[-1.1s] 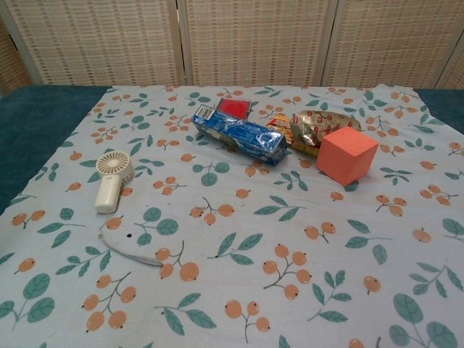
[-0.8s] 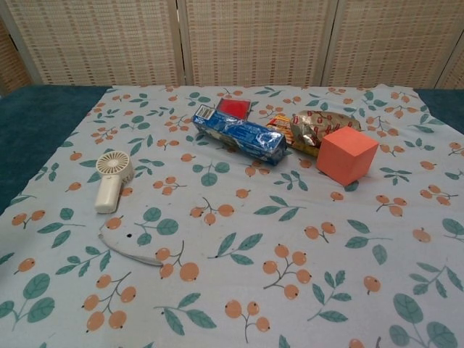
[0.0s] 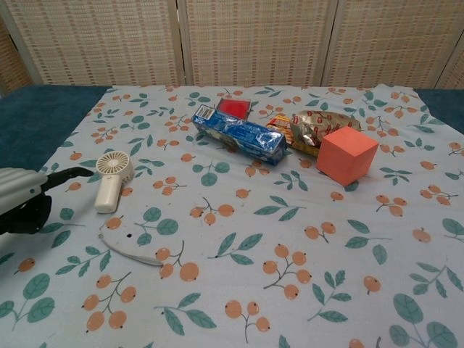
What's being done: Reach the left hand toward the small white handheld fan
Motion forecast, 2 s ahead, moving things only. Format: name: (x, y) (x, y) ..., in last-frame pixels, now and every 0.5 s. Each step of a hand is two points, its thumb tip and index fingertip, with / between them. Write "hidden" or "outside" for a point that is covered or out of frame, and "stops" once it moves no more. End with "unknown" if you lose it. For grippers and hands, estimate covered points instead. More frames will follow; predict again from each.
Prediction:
left robot hand: (46, 201)/(93, 173) (61, 197)/(105, 170) (68, 202)/(112, 175) (66, 206)/(111, 178) (65, 203)/(110, 178)

